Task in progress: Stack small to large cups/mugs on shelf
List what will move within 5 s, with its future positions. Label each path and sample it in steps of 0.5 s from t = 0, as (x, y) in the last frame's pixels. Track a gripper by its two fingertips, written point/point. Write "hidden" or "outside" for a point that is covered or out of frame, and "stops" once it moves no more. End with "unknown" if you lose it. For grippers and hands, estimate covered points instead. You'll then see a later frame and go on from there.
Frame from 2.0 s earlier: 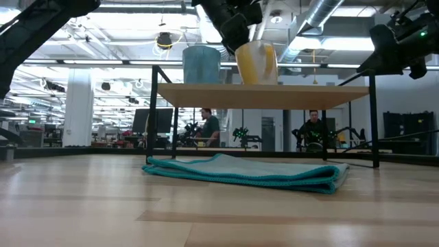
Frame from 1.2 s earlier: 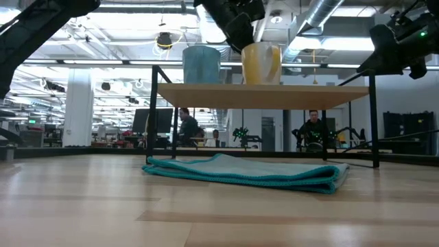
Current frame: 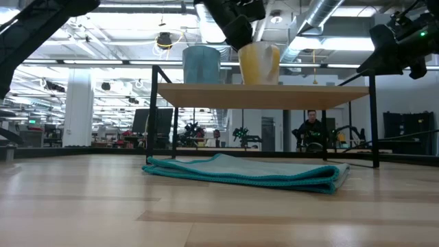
robot's left gripper: (258, 64)/(258, 63) (259, 63)/(260, 62) (266, 58)/(264, 58) (267, 56)/(267, 56) (262, 38)/(263, 38) outside outside outside (154, 10)/(157, 3) (159, 15)/(162, 8) (159, 15)/(162, 8)
robot's right gripper: (357, 72)/(363, 75) (357, 72)/(363, 75) (357, 72)/(363, 75) (357, 72)/(363, 75) (356, 71)/(362, 74) (341, 38)/(343, 44) (321, 9)/(321, 11) (304, 22)/(304, 22) (296, 46)/(296, 46) (291, 63)/(291, 63) (284, 55)/(284, 55)

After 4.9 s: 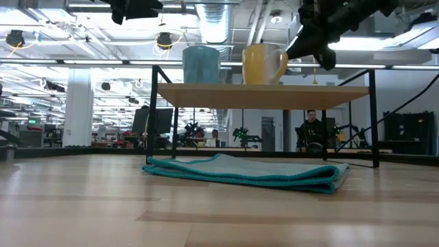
robot's left gripper: (159, 15)/(162, 8) (159, 15)/(162, 8) (157, 20)/(161, 13) (157, 20)/(161, 13) (157, 20)/(161, 13) (157, 20)/(161, 13) (157, 22)/(160, 15) (157, 22)/(160, 16) (156, 24)/(160, 17) (156, 26)/(159, 19) (155, 27)/(159, 21)
robot's right gripper: (285, 55)/(285, 55) (276, 61)/(276, 61) (278, 66)/(278, 66) (283, 78)/(283, 78) (279, 74)/(279, 74) (276, 68)/(276, 68) (276, 64)/(276, 64) (274, 56)/(274, 56) (267, 57)/(267, 57) (268, 56)/(268, 57) (283, 57)/(283, 58)

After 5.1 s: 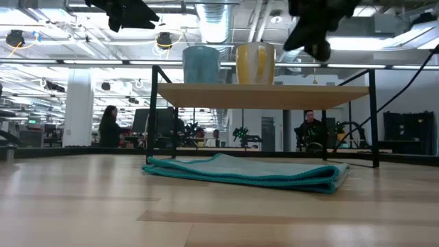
robot's left gripper: (155, 27)/(159, 21) (155, 28)/(158, 22) (155, 29)/(158, 21) (154, 31)/(157, 24) (149, 40)/(153, 33) (149, 40)/(153, 33) (149, 40)/(153, 33) (148, 42)/(151, 34) (147, 44)/(150, 37) stops
robot's right gripper: (286, 47)/(286, 47) (332, 12)/(332, 15) outside outside outside outside outside outside outside outside outside

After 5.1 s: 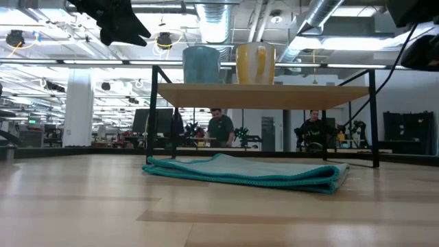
tall yellow mug with white handle: hidden hidden hidden (421, 32) (377, 39) (332, 46) (313, 52) (311, 54) (311, 55) (316, 60) (316, 61)
robot's right gripper: outside outside outside (434, 26)/(431, 28) (351, 21)/(350, 23) (319, 42)/(319, 42) (306, 50)/(305, 51) (306, 53)/(306, 53) (307, 53)/(307, 54) (312, 61)/(311, 61) (313, 63)/(311, 65)

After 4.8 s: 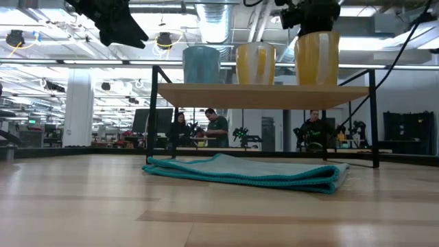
tall yellow mug with white handle: (317, 60) (313, 61) (310, 62) stops
robot's right gripper: (313, 63)/(312, 64) (306, 63)/(305, 64) (303, 63)/(302, 64) (301, 63)/(300, 64) (302, 62)/(299, 63) (302, 62)/(298, 63) (301, 62)/(298, 63) stops

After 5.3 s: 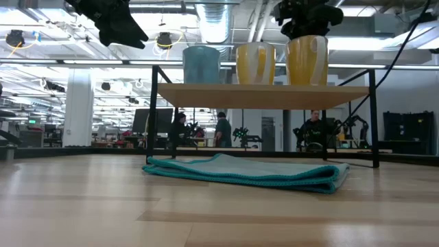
robot's left gripper: (144, 47)/(147, 41) (144, 47)/(147, 41) (145, 45)/(147, 39) (129, 7)/(133, 1) (129, 13)/(136, 11) (119, 20)/(128, 19) (93, 36)/(104, 35) (108, 58)/(117, 56) (103, 66)/(111, 63) (101, 71)/(109, 69) (100, 72)/(109, 70)
robot's right gripper: (305, 61)/(296, 62) (300, 50)/(292, 51) (294, 10)/(293, 13) outside outside (349, 15)/(359, 19) (359, 37)/(371, 42) (355, 50)/(365, 57) (348, 66)/(358, 74) (345, 77)/(355, 84) (345, 82)/(355, 88)

